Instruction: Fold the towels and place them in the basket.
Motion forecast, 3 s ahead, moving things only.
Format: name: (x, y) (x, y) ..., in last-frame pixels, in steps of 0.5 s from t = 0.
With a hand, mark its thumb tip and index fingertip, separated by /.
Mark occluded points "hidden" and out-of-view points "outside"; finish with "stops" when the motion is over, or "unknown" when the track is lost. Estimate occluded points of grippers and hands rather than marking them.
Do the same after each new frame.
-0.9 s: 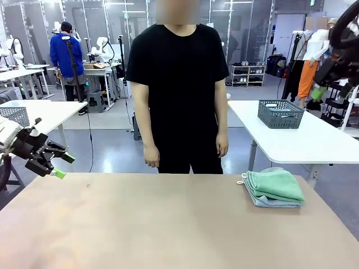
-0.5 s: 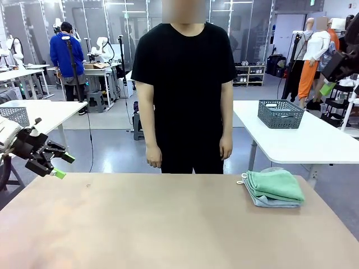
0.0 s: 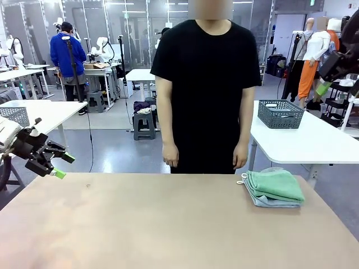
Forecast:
folded green towel: (274, 186) (274, 186) (267, 171) (261, 143) (266, 102) (278, 96) (280, 110)
folded light blue towel: (272, 193) (272, 193) (269, 179) (267, 148) (271, 106) (279, 102) (280, 116)
hand on the left: (178, 162)/(176, 166) (188, 161)/(186, 166) (180, 158)/(177, 163) (177, 163)/(173, 167) (194, 167)/(190, 171) (225, 153)/(221, 158) (238, 145)/(233, 150)
hand on the right: (234, 164)/(236, 169) (270, 160)/(275, 164) (267, 154)/(274, 159) (262, 133)/(269, 135) (264, 97)/(266, 97) (274, 92)/(273, 94) (274, 106)/(277, 105)

